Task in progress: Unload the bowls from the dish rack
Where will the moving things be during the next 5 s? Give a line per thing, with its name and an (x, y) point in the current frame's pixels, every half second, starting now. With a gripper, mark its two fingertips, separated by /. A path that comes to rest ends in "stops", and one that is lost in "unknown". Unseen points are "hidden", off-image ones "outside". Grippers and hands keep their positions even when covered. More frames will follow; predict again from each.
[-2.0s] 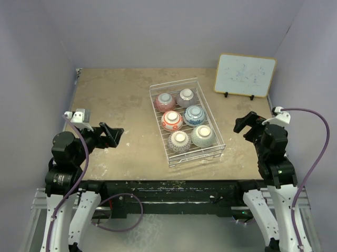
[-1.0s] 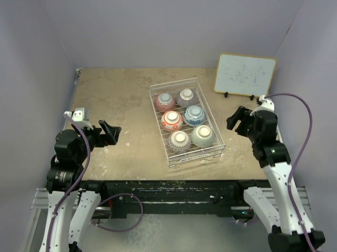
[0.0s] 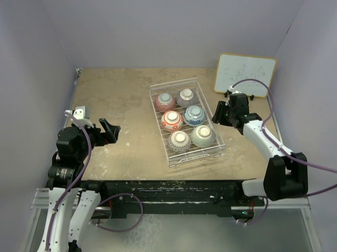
white wire dish rack: (186, 122) (186, 122) (180, 120) (169, 117) (157, 114) (141, 111) (126, 109) stops
blue floral bowl: (194, 115) (194, 115) (188, 114) (178, 111) (167, 109) (152, 107) (139, 105) stops
pale green bowl: (203, 136) (203, 136) (196, 134) (184, 132) (172, 129) (154, 127) (138, 125) stops
robot's right gripper: (212, 119)/(220, 121) (212, 121)/(213, 121) (210, 121)/(211, 121) (201, 120)/(201, 120) (183, 115)/(183, 115) (164, 114)/(165, 114) (149, 114)/(149, 114) (144, 110)/(152, 111) (150, 96)/(167, 94) (134, 88)/(151, 83) (132, 103)/(147, 97)

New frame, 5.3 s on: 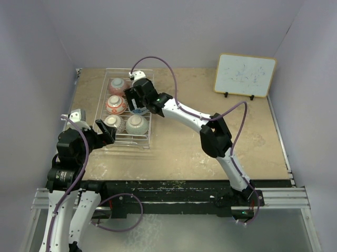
blue floral bowl: (138, 105) (138, 105) (138, 105) (138, 105) (138, 105) (138, 105) (138, 104) (137, 103) (136, 101) (135, 95) (134, 94)
robot's left gripper: (98, 132)/(115, 128) (98, 132)/(116, 128) (98, 132)/(116, 128) (98, 132)/(116, 128) (98, 132)/(116, 128) (98, 132)/(116, 128) (98, 132)/(116, 128) (99, 132)/(117, 128) (106, 132)/(122, 127) (110, 124)/(124, 118) (118, 108)/(129, 100)
robot's right gripper: (131, 103)/(145, 97) (131, 102)/(143, 97) (134, 99)/(144, 96) (134, 100)/(144, 97) (134, 99)/(142, 96) (135, 99)/(143, 96) (136, 98)/(143, 96) (134, 95)/(142, 92) (133, 95)/(141, 93) (133, 88)/(141, 86) (133, 87)/(141, 85)

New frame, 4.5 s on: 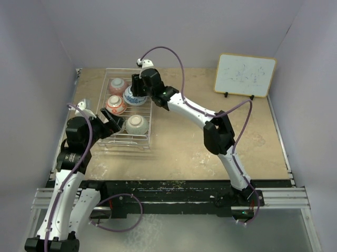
blue floral bowl: (135, 95) (134, 94) (133, 93) (133, 92) (131, 92) (128, 93) (127, 96) (134, 94) (160, 104) (176, 116) (175, 118)
robot's left gripper: (110, 124)/(124, 118) (119, 108)/(129, 101) (121, 102)/(126, 96) (124, 96)/(127, 92) (124, 94)/(126, 92) (125, 92)/(125, 92) (126, 94)/(126, 94) (135, 92)/(135, 92) (174, 100)/(174, 100) (188, 123)/(188, 123) (182, 126)/(182, 127)
robot's right gripper: (133, 88)/(141, 86) (133, 87)/(141, 85) (133, 85)/(141, 84) (132, 85)/(140, 84) (130, 84)/(137, 84) (129, 83)/(135, 83) (132, 85)/(132, 85) (150, 76)/(154, 76) (187, 85)/(194, 86) (220, 99)/(227, 101) (219, 107)/(227, 110)

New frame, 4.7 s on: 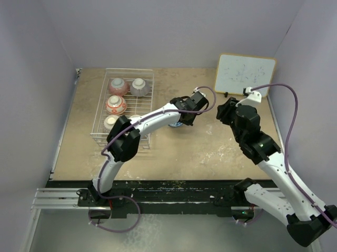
blue floral bowl: (176, 117) (173, 120) (171, 122) (171, 122) (171, 122) (171, 122) (170, 122) (170, 121) (183, 119) (192, 119) (192, 119)
robot's left gripper: (185, 121)/(186, 121) (179, 128)/(179, 129) (177, 128)/(181, 131) (159, 105)/(166, 106) (123, 108)/(142, 109) (120, 118)/(139, 118) (123, 122)/(141, 123) (123, 124)/(141, 124) (125, 122)/(142, 123) (129, 119)/(143, 120) (131, 119)/(141, 119)
robot's right gripper: (219, 106)/(227, 108) (219, 108)/(227, 110) (216, 109)/(225, 111) (202, 109)/(213, 110) (179, 107)/(191, 108) (175, 114)/(183, 114) (179, 118)/(182, 118) (182, 119)/(182, 119) (196, 117)/(196, 117) (200, 117)/(205, 118) (200, 114)/(207, 116)

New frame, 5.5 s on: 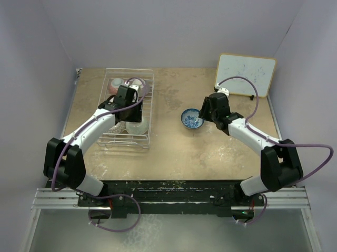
pale green bowl: (137, 125) (135, 118) (130, 115) (127, 109) (135, 108) (139, 107) (141, 105) (141, 104) (141, 104) (141, 104) (142, 107)
robot's left gripper: (131, 118)/(141, 119) (129, 110)/(139, 111) (125, 106)/(135, 108) (119, 102)/(129, 102) (126, 102)/(134, 100) (131, 102)/(138, 99) (131, 100)/(138, 97) (131, 100)/(138, 97) (131, 99)/(137, 96) (131, 99)/(138, 96) (133, 98)/(134, 98)
robot's right gripper: (200, 112)/(207, 114) (199, 111)/(207, 113) (190, 105)/(198, 106) (165, 101)/(173, 102) (154, 101)/(160, 102) (148, 101)/(154, 102) (148, 101)/(154, 103) (147, 103)/(151, 105) (144, 104)/(146, 105) (144, 107)/(144, 107) (144, 108)/(144, 108)

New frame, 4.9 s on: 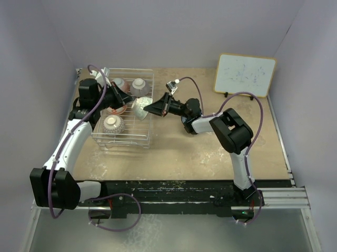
pale green bowl: (142, 108) (144, 105) (176, 104) (200, 105) (200, 109) (196, 111) (195, 114) (194, 117) stops
robot's left gripper: (134, 98)/(134, 98) (121, 99)/(132, 95) (114, 111)/(127, 109) (112, 116)/(127, 114) (112, 121)/(127, 119) (112, 121)/(127, 120) (112, 121)/(127, 120) (112, 121)/(127, 120) (111, 121)/(127, 120) (103, 120)/(120, 117) (105, 119)/(120, 117)
robot's right gripper: (144, 108)/(144, 108) (145, 106)/(145, 106) (168, 96)/(168, 96) (192, 109)/(192, 109) (193, 114)/(193, 114) (188, 116)/(188, 116) (189, 123)/(189, 123) (185, 124)/(190, 122) (184, 112)/(189, 110) (186, 114)/(191, 113) (186, 116)/(191, 115)

